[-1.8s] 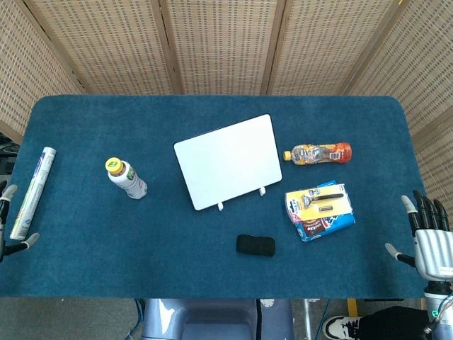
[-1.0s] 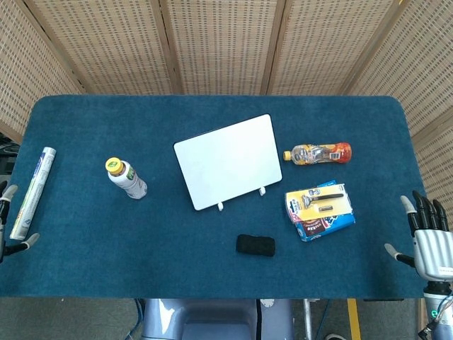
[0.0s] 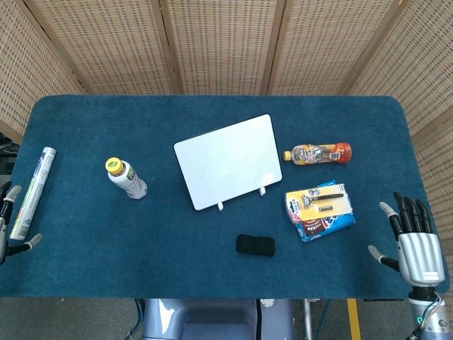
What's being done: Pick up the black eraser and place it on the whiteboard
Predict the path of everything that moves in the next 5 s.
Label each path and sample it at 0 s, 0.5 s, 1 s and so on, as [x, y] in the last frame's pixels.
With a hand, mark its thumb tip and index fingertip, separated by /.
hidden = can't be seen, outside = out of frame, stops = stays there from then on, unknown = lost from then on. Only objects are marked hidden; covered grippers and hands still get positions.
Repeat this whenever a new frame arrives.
right robot hand: [369, 247]/[381, 204] [330, 256]/[329, 219] [303, 260]/[299, 226] [292, 260]/[288, 227] [283, 260]/[280, 227] [275, 259]/[273, 227] [273, 259]/[270, 229] [267, 261]/[263, 231] [262, 262]/[258, 231] stops

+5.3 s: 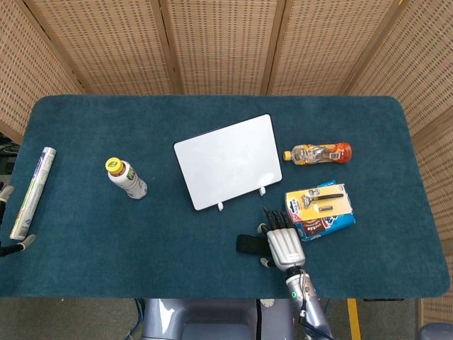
black eraser: [256, 245] [256, 245] [256, 245] [256, 246] [257, 246] [266, 234] [279, 216] [279, 200] [267, 189] [252, 186] [244, 180]
left robot hand: [35, 236]/[12, 186] [35, 235]/[13, 186] [36, 235]/[14, 186] [36, 235]/[15, 186] [36, 234]/[14, 186] [35, 235]/[13, 186] [36, 235]/[14, 186] [38, 234]/[17, 186] [39, 234]/[18, 186] [42, 235]/[21, 187] [42, 235]/[23, 186]
right robot hand: [261, 259]/[258, 229] [260, 260]/[257, 230] [260, 259]/[257, 230] [260, 259]/[258, 232] [261, 257]/[262, 235] [269, 246]/[272, 224] [281, 229]/[286, 207] [280, 213]/[287, 191] [267, 201]/[274, 179] [253, 198]/[259, 177] [245, 193]/[252, 172]

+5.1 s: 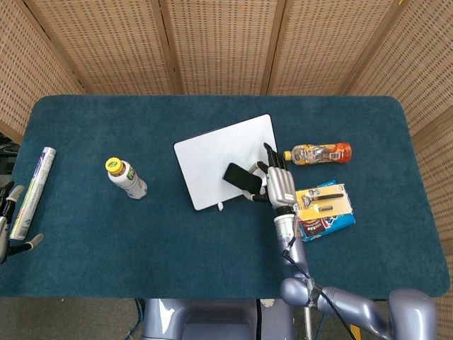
black eraser: [243, 179] [244, 167] [244, 160] [243, 159] [244, 157] [245, 156] [244, 158] [243, 159] stops
left robot hand: [42, 234]/[23, 186] [45, 236]/[27, 187] [47, 236]/[32, 188] [49, 236]/[34, 187] [49, 235]/[35, 187] [50, 235]/[36, 187] [50, 235]/[36, 187] [50, 235]/[36, 187] [50, 235]/[36, 187] [50, 234]/[35, 187] [47, 234]/[31, 186]
right robot hand: [243, 191]/[251, 171] [245, 181]/[253, 160] [244, 174]/[253, 154] [243, 172]/[253, 153] [243, 170]/[253, 152] [243, 170]/[254, 151] [242, 171]/[253, 153] [242, 172]/[253, 154] [243, 172]/[255, 150] [246, 173]/[260, 143] [256, 179]/[276, 140]

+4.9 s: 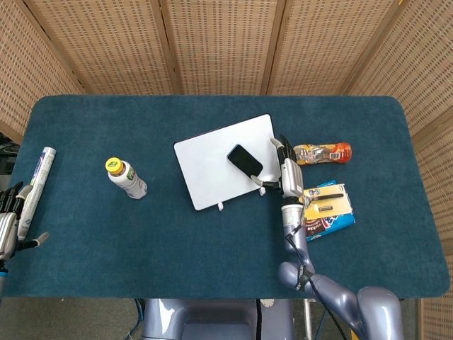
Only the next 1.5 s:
left robot hand: [47, 234]/[31, 186] [47, 234]/[30, 186] [51, 235]/[36, 187] [54, 237]/[40, 189]
right robot hand: [252, 177]/[272, 140] [270, 185]/[294, 141] [324, 208]/[347, 162] [365, 229]/[384, 185]

